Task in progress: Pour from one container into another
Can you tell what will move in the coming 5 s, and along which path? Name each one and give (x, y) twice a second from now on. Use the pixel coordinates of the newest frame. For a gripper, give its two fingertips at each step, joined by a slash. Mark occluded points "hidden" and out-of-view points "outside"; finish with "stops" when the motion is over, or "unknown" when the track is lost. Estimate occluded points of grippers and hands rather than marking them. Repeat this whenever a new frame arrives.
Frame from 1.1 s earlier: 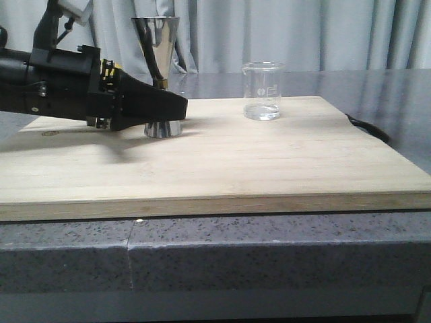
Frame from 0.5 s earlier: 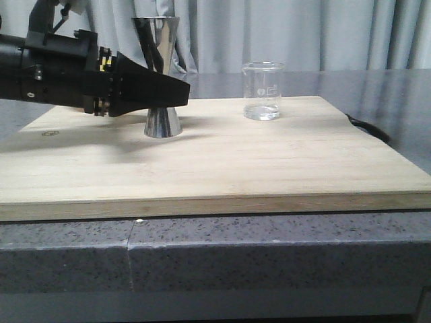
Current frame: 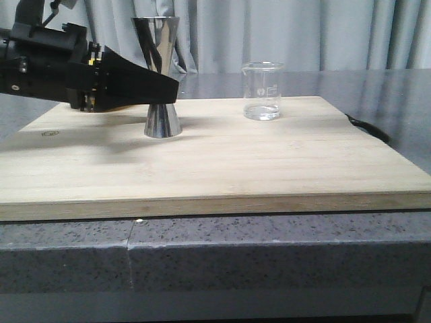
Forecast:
robot's left gripper: (169, 90)/(177, 91) (135, 78)/(139, 77) outside outside stops

